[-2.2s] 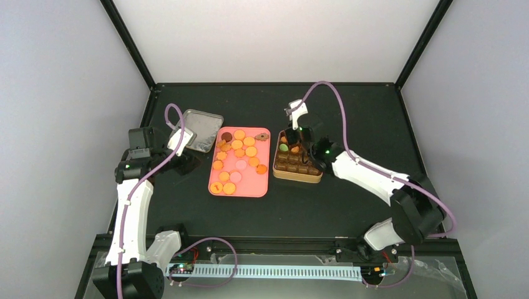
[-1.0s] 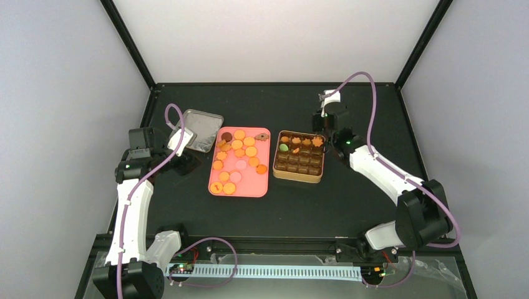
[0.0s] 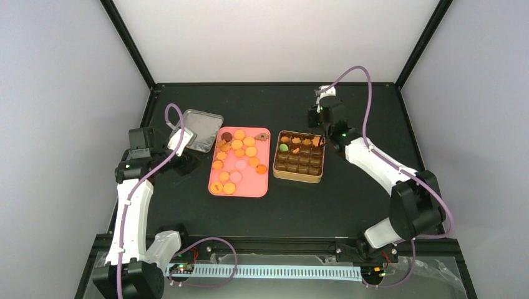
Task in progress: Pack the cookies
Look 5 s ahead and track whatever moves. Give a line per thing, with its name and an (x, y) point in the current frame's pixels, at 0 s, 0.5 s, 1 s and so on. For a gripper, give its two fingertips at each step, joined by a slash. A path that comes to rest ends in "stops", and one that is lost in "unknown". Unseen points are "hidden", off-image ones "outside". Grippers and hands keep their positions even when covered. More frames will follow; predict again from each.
metal tongs: (320, 135) (324, 137) (328, 141) (330, 143) (329, 143) (328, 141) (332, 144) (314, 142) (282, 144) (257, 154) (259, 159)
orange flower-shaped cookie: (317, 141) (320, 143) (323, 146) (324, 148) (324, 148) (324, 148) (327, 150) hidden hidden (327, 150) (327, 150)
robot's right gripper: (314, 102)/(319, 102) (321, 107)/(327, 107) (326, 114)/(331, 114) (332, 118)/(337, 119) (332, 119)/(337, 119) (324, 114)/(329, 115) (332, 119)/(337, 120) (336, 123)/(342, 124) (272, 118)/(281, 116) (247, 135)/(255, 131) (250, 143)/(259, 138)

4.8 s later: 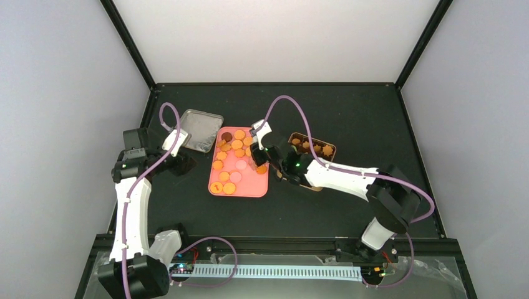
metal tongs: (258, 157) (260, 160) (255, 165) (254, 167) (254, 168) (257, 167) (272, 161) (294, 156) (315, 150) (319, 149) (318, 147)
dark orange round cookie: (261, 169) (261, 169) (258, 172) (257, 173) (257, 174) (257, 176) (271, 169) (291, 163) (311, 156) stops
robot's right gripper: (248, 140)/(257, 135) (250, 143)/(259, 138) (249, 145)/(256, 141) (244, 152)/(251, 147) (244, 152)/(252, 146) (247, 151)/(253, 147) (288, 115)/(295, 113) (315, 126)/(322, 125) (317, 125)/(328, 125) (317, 124)/(327, 123) (319, 117)/(325, 116)

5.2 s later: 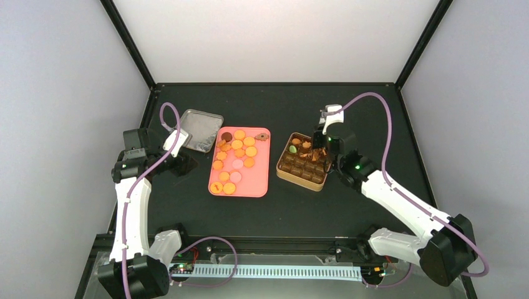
metal tongs: (318, 146) (318, 145) (317, 143) (302, 139) (269, 137) (250, 143) (249, 147) (252, 148) (251, 151) (250, 154) (247, 154)
robot's right gripper: (318, 117)/(323, 117) (319, 116)/(326, 115) (316, 114)/(324, 114) (310, 104)/(318, 104) (258, 110)/(266, 107) (241, 117)/(249, 114) (242, 126)/(248, 124) (245, 125)/(249, 123) (242, 126)/(247, 124) (241, 133)/(248, 129) (234, 130)/(240, 127)

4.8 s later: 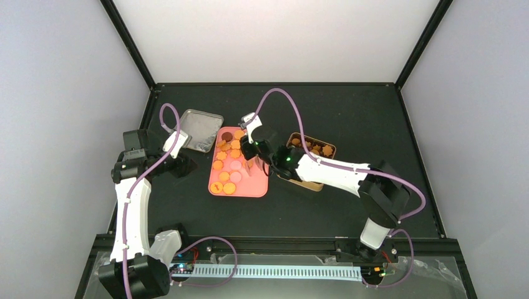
metal tongs: (250, 155) (244, 152) (245, 152) (288, 143) (310, 144) (326, 148) (326, 147) (325, 151) (297, 195) (302, 213) (309, 233)
orange round cookie: (249, 164) (247, 164) (247, 163) (284, 153) (305, 155) (321, 161) stops
robot's left gripper: (190, 146)/(201, 155) (190, 146)/(201, 156) (190, 147)/(201, 156) (190, 147)/(201, 156) (190, 146)/(201, 156) (190, 146)/(201, 156) (190, 146)/(201, 156) (190, 146)/(201, 156) (197, 149)/(207, 160) (208, 149)/(216, 162) (210, 152)/(217, 165)
robot's right gripper: (238, 133)/(244, 129) (231, 128)/(237, 125) (233, 127)/(238, 124) (275, 111)/(281, 109) (330, 119)/(336, 120) (330, 120)/(337, 120) (331, 116)/(340, 116) (339, 103)/(339, 104) (331, 114)/(338, 115) (306, 170)/(313, 169) (298, 202)/(306, 199)

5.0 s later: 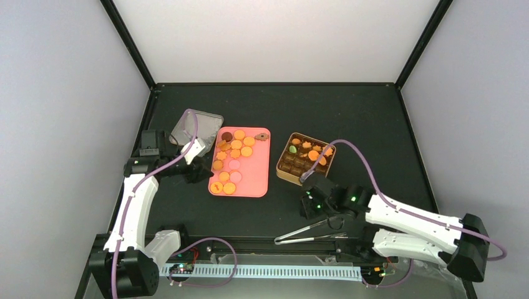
metal tongs: (310, 234) (310, 234) (310, 234) (309, 232) (300, 220) (276, 188) (249, 169) (232, 166) (226, 166) (226, 158) (226, 150)
robot's left gripper: (210, 152)/(217, 165) (208, 153)/(216, 166) (205, 152)/(213, 165) (204, 152)/(212, 164) (202, 150)/(211, 163) (208, 147)/(216, 161) (227, 154)/(230, 170) (233, 160)/(234, 176) (235, 167)/(235, 172) (232, 159)/(233, 159) (232, 154)/(232, 154)
robot's right gripper: (297, 203)/(305, 200) (273, 227)/(281, 214) (277, 230)/(281, 219) (281, 230)/(282, 225) (275, 217)/(275, 217) (266, 157)/(266, 157) (247, 140)/(247, 140) (233, 136)/(233, 136) (229, 135)/(229, 135) (234, 129)/(241, 116) (236, 148)/(236, 137)

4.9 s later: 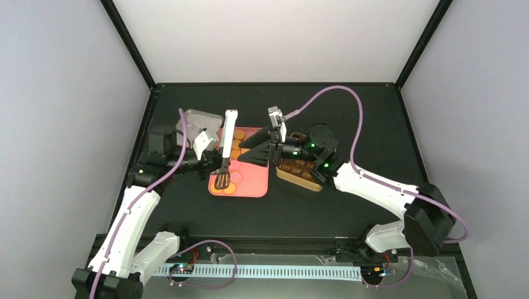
metal tongs: (226, 149) (226, 150) (231, 149) (236, 148) (239, 149) (235, 149) (233, 153) (232, 161) (231, 167) (231, 164) (245, 164)
robot's left gripper: (232, 154)/(232, 154) (232, 154)/(232, 154) (229, 148)/(229, 148) (232, 136)/(232, 137) (230, 134)/(230, 134) (226, 143)/(226, 143) (224, 148)/(224, 148) (228, 157)/(228, 157) (229, 163)/(230, 163) (229, 163)/(229, 164) (227, 151)/(230, 165)
robot's right gripper: (239, 146)/(240, 135) (220, 151)/(218, 145) (223, 148)/(223, 148) (233, 145)/(233, 145) (237, 148)/(237, 148) (237, 168)/(232, 156) (248, 158)/(253, 136) (239, 146)/(244, 124) (229, 151)/(228, 135) (230, 148)/(228, 137) (237, 147)/(238, 139)

